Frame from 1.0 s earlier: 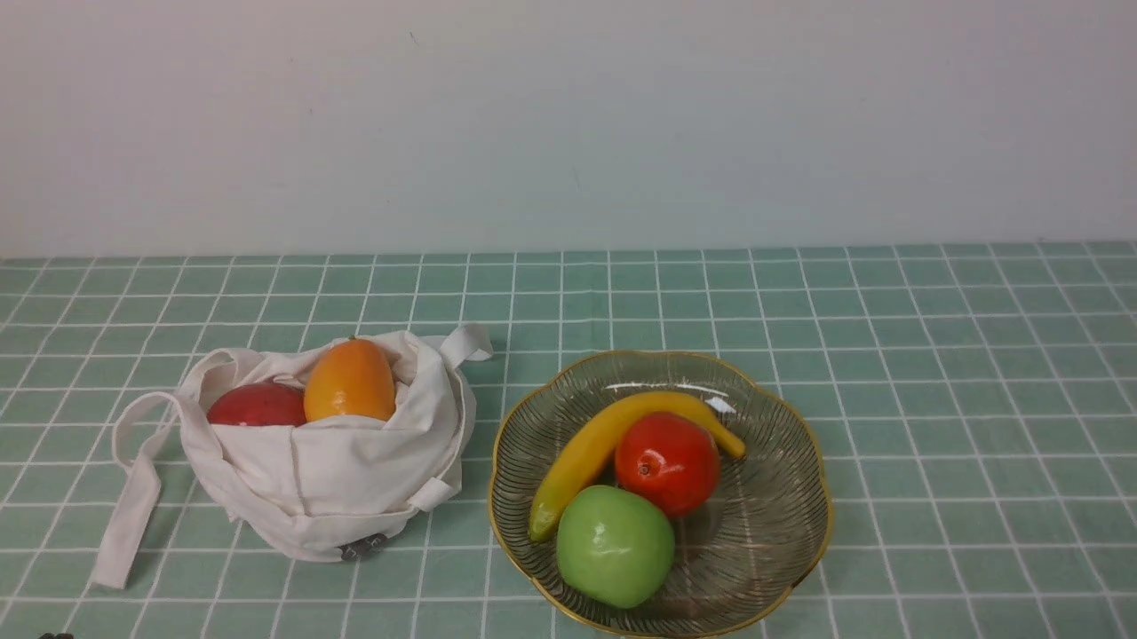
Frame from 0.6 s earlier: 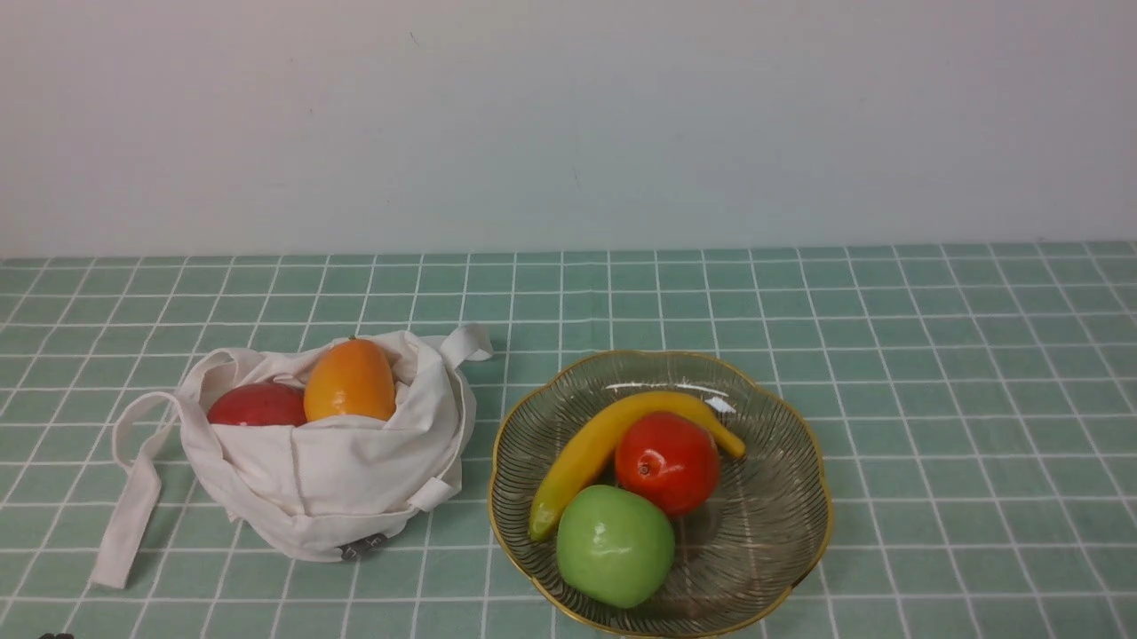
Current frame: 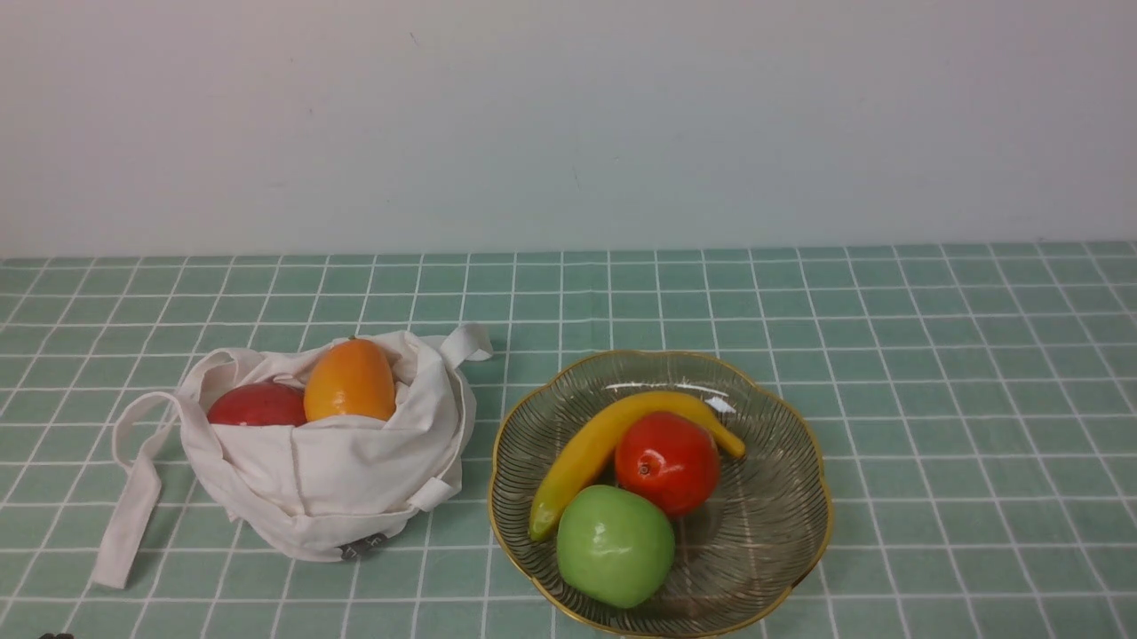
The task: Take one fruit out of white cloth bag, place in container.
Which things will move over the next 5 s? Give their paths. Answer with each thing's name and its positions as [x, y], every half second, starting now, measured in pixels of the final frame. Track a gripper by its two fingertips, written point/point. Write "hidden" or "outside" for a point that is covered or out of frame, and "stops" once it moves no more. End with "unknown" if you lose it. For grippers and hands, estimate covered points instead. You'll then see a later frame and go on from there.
orange mango: [348, 394] [348, 394] [348, 394] [348, 394] [348, 394] [345, 395] [329, 398] [318, 383] [404, 342] [721, 479] [738, 502]
robot's left gripper: outside [64, 600]/[64, 600] outside [177, 414]/[177, 414] [292, 353]/[292, 353] [300, 363]/[359, 366] [316, 390]/[392, 392] [278, 348]/[351, 358] [361, 248]/[440, 255] [731, 435]/[803, 483] [725, 459]/[804, 516]

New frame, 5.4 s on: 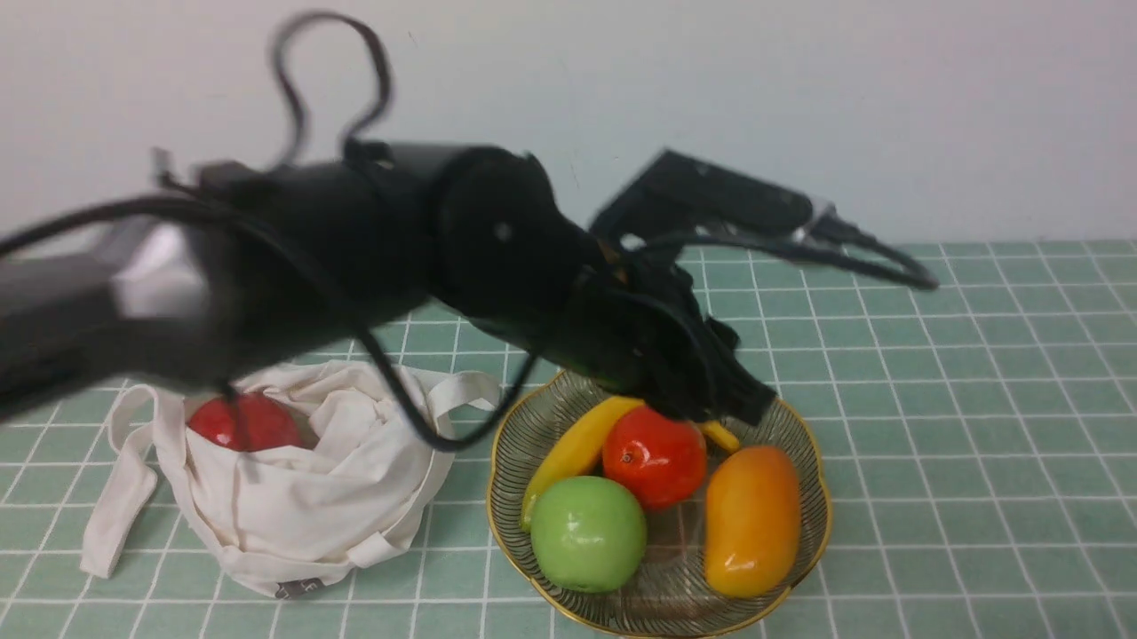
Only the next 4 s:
robot's left gripper: [703, 372]/[735, 390] [431, 237]/[431, 237] [170, 415]/[170, 415] outside [63, 612]/[63, 612] outside stops

